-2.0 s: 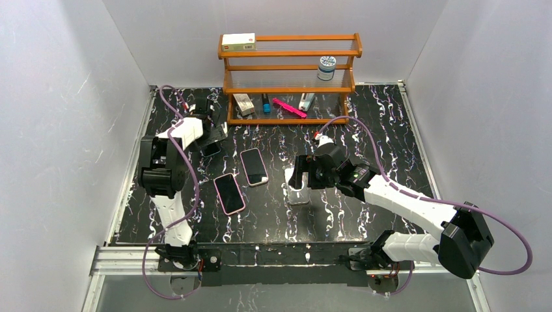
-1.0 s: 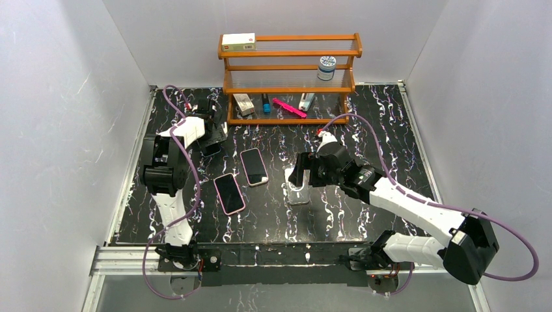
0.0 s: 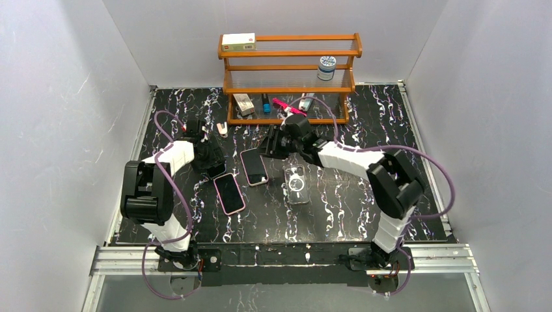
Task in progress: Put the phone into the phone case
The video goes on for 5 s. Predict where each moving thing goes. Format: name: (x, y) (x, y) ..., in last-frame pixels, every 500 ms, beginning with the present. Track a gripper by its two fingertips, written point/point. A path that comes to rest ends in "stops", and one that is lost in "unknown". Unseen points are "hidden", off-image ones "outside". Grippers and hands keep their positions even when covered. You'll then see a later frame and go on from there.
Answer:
black phone: (214, 161) (217, 159) (220, 159) (221, 159) (221, 159) (229, 148) (250, 145) (283, 169) (298, 182) stops
robot's left gripper: (208, 170)/(223, 163) (214, 169)/(228, 162) (216, 169)/(230, 162) (217, 169)/(231, 162) (217, 169)/(231, 162) (212, 154)/(232, 145) (214, 156)/(233, 147) (226, 163)/(242, 156) (259, 172)/(273, 169) (278, 181)/(288, 179) (281, 183)/(290, 180)
robot's right gripper: (255, 152)/(263, 155) (233, 141)/(239, 143) (228, 146)/(233, 148) (225, 151)/(228, 152) (226, 152)/(226, 152) (227, 142)/(227, 142) (258, 134)/(258, 134) (287, 161)/(287, 161) (305, 171)/(305, 171) (303, 177)/(303, 177) (303, 172)/(303, 172)

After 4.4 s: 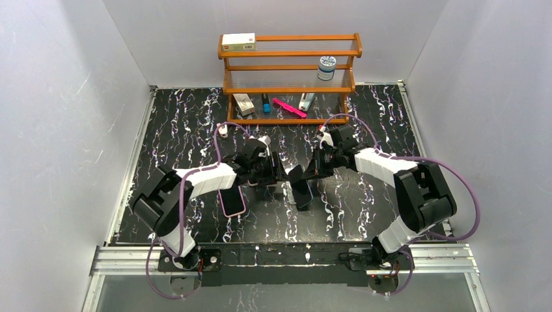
black phone: (299, 185) (298, 184) (297, 183) (296, 183) (297, 184) (306, 186) (309, 187) (310, 187) (311, 188) (311, 189) (306, 190)
clear phone case: (297, 185) (297, 185) (297, 185) (297, 185) (297, 185) (306, 187) (309, 188) (310, 188) (311, 189) (311, 190) (306, 191)
robot's left gripper: (277, 181)/(288, 178) (281, 183)/(290, 180) (286, 183)/(293, 181) (287, 183)/(293, 182) (288, 184)/(294, 182) (293, 191)/(298, 189) (292, 191)/(298, 190) (295, 192)/(302, 190) (300, 193)/(307, 192) (301, 199)/(307, 199) (297, 202)/(304, 201)
robot's right gripper: (303, 177)/(303, 177) (303, 172)/(303, 172) (302, 175)/(302, 175) (302, 176)/(302, 176) (304, 177)/(304, 177) (309, 179)/(314, 182) (313, 181)/(322, 184) (318, 182)/(323, 184) (319, 188)/(323, 190) (319, 189)/(320, 189) (314, 188)/(315, 188)

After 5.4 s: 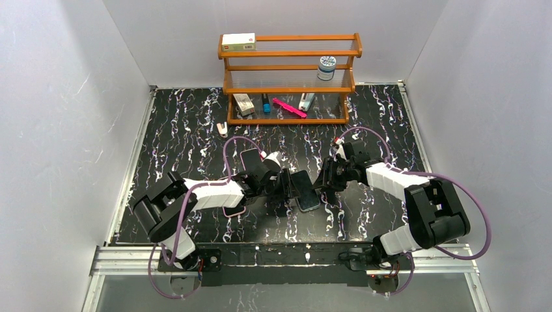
black phone: (304, 190) (302, 190) (300, 190) (298, 189) (296, 188) (296, 188) (296, 189) (297, 188) (298, 187) (298, 186) (297, 169)
clear phone case: (304, 191) (302, 191) (300, 190) (298, 189) (296, 189) (296, 189) (296, 189) (297, 188) (298, 187) (298, 186) (297, 169)
robot's left gripper: (290, 196)/(299, 194) (288, 193)/(296, 191) (291, 196)/(295, 194) (291, 198)/(294, 197) (291, 198)/(295, 197) (291, 198)/(297, 196) (290, 198)/(297, 196) (289, 196)/(298, 193) (288, 195)/(295, 192) (287, 194)/(294, 192) (276, 183)/(293, 176)
robot's right gripper: (313, 187)/(321, 189) (307, 185)/(318, 189) (302, 185)/(311, 191) (298, 173)/(302, 180) (300, 185)/(304, 188) (300, 185)/(304, 188) (301, 186)/(305, 189) (301, 190)/(306, 193) (302, 191)/(306, 194) (304, 190)/(304, 191) (304, 179)/(304, 179)

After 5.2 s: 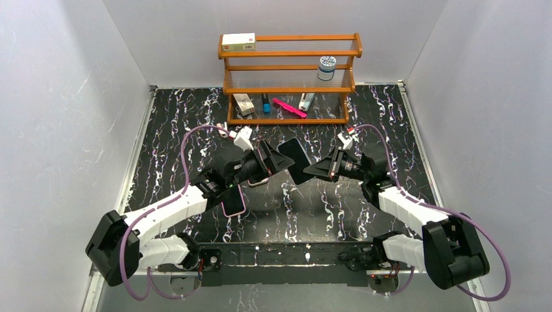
black phone: (297, 160) (296, 154) (292, 166) (292, 185) (291, 188) (291, 185) (288, 178) (288, 177) (287, 179) (287, 183) (287, 187)
clear phone case: (297, 160) (296, 154) (292, 166) (292, 185) (291, 188) (291, 185) (288, 178) (288, 177) (287, 179) (287, 183) (287, 187)
robot's left gripper: (278, 168)/(293, 161) (293, 160)/(299, 155) (298, 162)/(298, 162) (295, 187)/(296, 187) (295, 191)/(295, 191) (293, 186)/(294, 186) (291, 178)/(292, 178) (287, 179)/(290, 179) (262, 176)/(282, 179) (238, 171)/(262, 178) (229, 170)/(255, 176)
robot's right gripper: (304, 170)/(304, 170) (306, 163)/(306, 163) (303, 168)/(304, 170) (299, 160)/(301, 158) (299, 166)/(300, 166) (299, 162)/(300, 162) (296, 172)/(298, 174) (292, 179)/(292, 179) (292, 178)/(292, 178) (294, 188)/(294, 188) (292, 183)/(297, 185)

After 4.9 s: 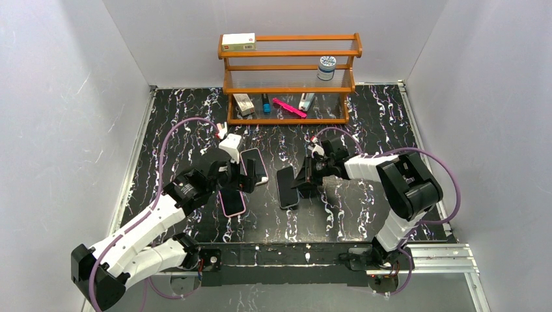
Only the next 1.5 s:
robot's left gripper: (232, 171)/(257, 178) (228, 172)/(254, 176) (229, 154)/(256, 153) (213, 152)/(238, 148)
robot's right gripper: (292, 186)/(293, 187) (294, 181)/(305, 184) (297, 154)/(314, 155) (305, 145)/(322, 145)

